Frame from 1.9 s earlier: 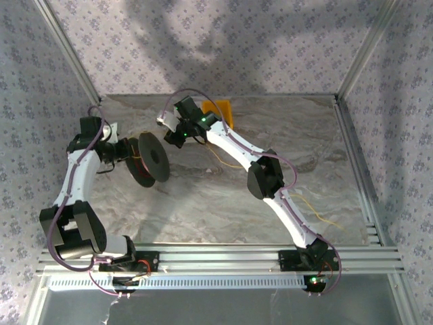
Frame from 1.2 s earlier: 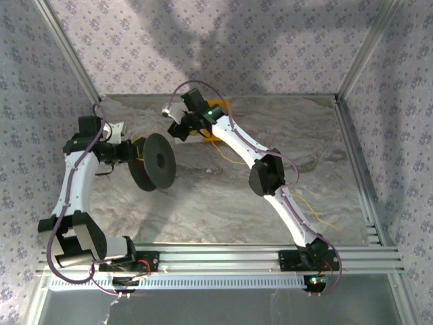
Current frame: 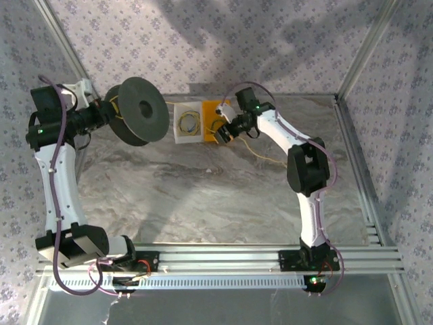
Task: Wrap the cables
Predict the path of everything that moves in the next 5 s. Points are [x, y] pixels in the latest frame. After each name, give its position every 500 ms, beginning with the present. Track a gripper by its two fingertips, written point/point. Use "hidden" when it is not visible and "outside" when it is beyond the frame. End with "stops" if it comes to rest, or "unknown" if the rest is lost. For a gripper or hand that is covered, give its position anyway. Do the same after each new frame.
dark grey spool: [137, 112] [123, 91] [136, 100] [149, 109] [162, 117] [167, 146] [171, 120] [176, 76] [166, 60] [175, 73] [168, 83]
long yellow cable: [206, 129] [196, 118] [193, 119] [189, 120] [186, 121] [194, 98] [213, 97] [208, 100] [195, 107] [202, 126] [199, 129]
robot's left gripper: [115, 109]/[116, 108] [99, 93]/[99, 92] [83, 88]/[83, 86] [97, 93]/[98, 92] [150, 105]/[152, 105] [159, 134]/[161, 135] [149, 110]/[150, 110] [146, 57]/[146, 57] [138, 53]/[139, 53] [168, 67]/[170, 67] [151, 73]/[152, 73]
robot's right gripper: [216, 138]/[224, 130] [235, 145]/[236, 145] [233, 151]/[233, 150] [202, 170]/[202, 169] [186, 137]/[186, 136] [221, 74]/[221, 74] [242, 85]/[242, 84] [221, 106]/[221, 106] [207, 119]/[207, 119] [192, 121]/[192, 121] [198, 141]/[198, 141]

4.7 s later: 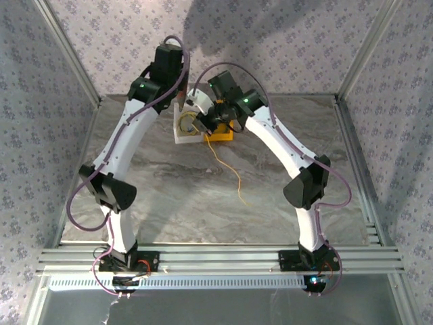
dark grey spool: [177, 83] [163, 83] [148, 84] [145, 83] [145, 83] [144, 82] [140, 80] [157, 101] [170, 128] [176, 133] [178, 97]
long yellow cable: [205, 134] [195, 126] [185, 118] [183, 116] [183, 116] [182, 116] [179, 116] [177, 107] [184, 108] [194, 113] [186, 98]
robot's left gripper: [166, 68]/[167, 68] [138, 75]/[140, 75] [128, 78]/[130, 77] [128, 77]/[129, 76] [128, 76]/[130, 76] [126, 76]/[128, 75] [123, 75]/[125, 75] [136, 88]/[137, 88] [156, 110]/[157, 110] [176, 130]/[177, 131] [158, 74]/[159, 75]
robot's right gripper: [195, 125]/[195, 124] [199, 140]/[199, 140] [203, 143]/[210, 135] [234, 151]/[245, 142] [235, 172]/[245, 165] [232, 167]/[239, 162] [236, 167]/[236, 167] [208, 146]/[208, 146] [216, 72]/[216, 72] [247, 68]/[247, 67] [233, 123]/[233, 123]

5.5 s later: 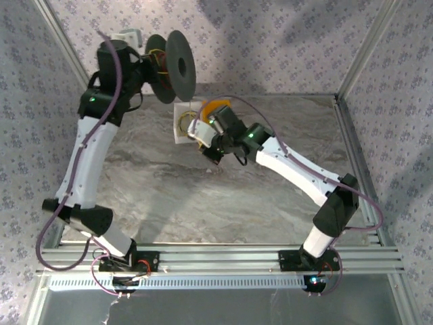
dark grey spool: [170, 67] [184, 98] [195, 122] [193, 117] [191, 112] [198, 109] [199, 105] [200, 103] [201, 103] [201, 102] [200, 91]
long yellow cable: [176, 80] [188, 100] [198, 116] [196, 113] [194, 110] [199, 107] [200, 103] [201, 102] [202, 102] [202, 101] [202, 93]
robot's left gripper: [149, 58]/[151, 58] [187, 84]/[188, 85] [191, 110]/[193, 111] [187, 119]/[188, 120] [180, 88]/[181, 89] [185, 83]/[186, 84] [184, 80]/[185, 81] [184, 80]/[185, 80] stops
robot's right gripper: [202, 148]/[202, 148] [202, 129]/[203, 129] [232, 100]/[232, 100] [239, 106]/[239, 105] [247, 123]/[259, 113] [236, 124]/[245, 118] [238, 127]/[242, 125] [243, 126]/[244, 126] [242, 125]/[248, 121] [238, 125]/[241, 122] [240, 123]/[240, 123]

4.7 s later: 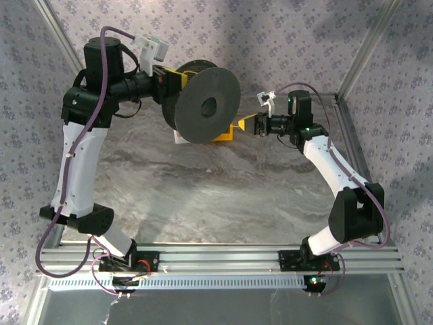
dark grey spool: [201, 102] [199, 85] [202, 93] [205, 121] [215, 137] [213, 129] [215, 125] [220, 122] [225, 118] [233, 114] [232, 124]
long yellow cable: [202, 101] [202, 87] [202, 95] [208, 114] [219, 124] [214, 117] [216, 114] [220, 112] [224, 109] [232, 106] [232, 115]
robot's left gripper: [185, 77]/[186, 78] [180, 63]/[181, 63] [187, 75]/[188, 75] [205, 97]/[206, 97] [214, 117]/[215, 119] [206, 105]/[206, 106] [209, 95]/[209, 96] [215, 89]/[215, 90] [219, 87]/[219, 88] [225, 84]/[225, 85] [222, 95]/[223, 96]
robot's right gripper: [239, 123]/[240, 122] [239, 126]/[239, 125] [211, 146]/[211, 146] [226, 94]/[226, 93] [247, 105]/[247, 105] [241, 124]/[241, 123] [230, 136]/[230, 135] [233, 133]/[233, 133] [236, 131]/[236, 131] [254, 127]/[251, 119] [268, 134]/[264, 113]

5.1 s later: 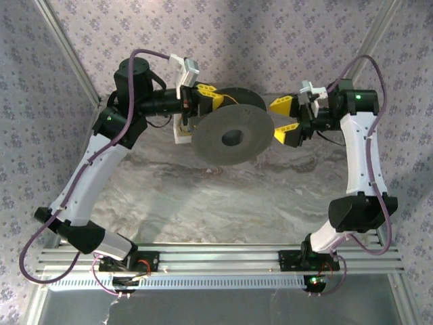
dark grey spool: [232, 126] [227, 132] [223, 138] [218, 144] [220, 142] [226, 149] [229, 162] [226, 175] [219, 178] stops
long yellow cable: [231, 116] [227, 122] [222, 128] [217, 133] [220, 133] [226, 139] [229, 154] [226, 170] [220, 174] stops
robot's left gripper: [221, 95]/[221, 97] [210, 93]/[211, 94] [209, 104]/[210, 104] [216, 117]/[217, 118] [220, 114]/[221, 114] [201, 98]/[212, 105] [164, 99]/[188, 107] [128, 149]/[154, 148] [122, 157]/[148, 153] [121, 157]/[146, 153] [120, 154]/[146, 150]
robot's right gripper: [272, 132]/[269, 110] [269, 136]/[265, 114] [250, 136]/[264, 115] [244, 134]/[253, 118] [234, 138]/[234, 134] [236, 142]/[236, 141] [236, 152]/[236, 151] [229, 165]/[230, 166] [223, 166]/[223, 166] [223, 165]/[229, 165] [237, 149]/[252, 144]

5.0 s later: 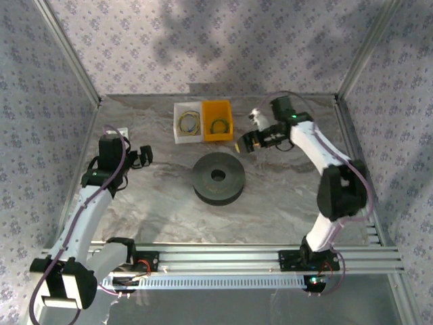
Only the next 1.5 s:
robot's left gripper: [120, 154]/[146, 150] [107, 169]/[133, 162] [111, 171]/[135, 165] [121, 160]/[144, 157]
robot's right gripper: [238, 148]/[253, 143] [294, 149]/[320, 149] [291, 159]/[314, 161] [288, 155]/[311, 157]

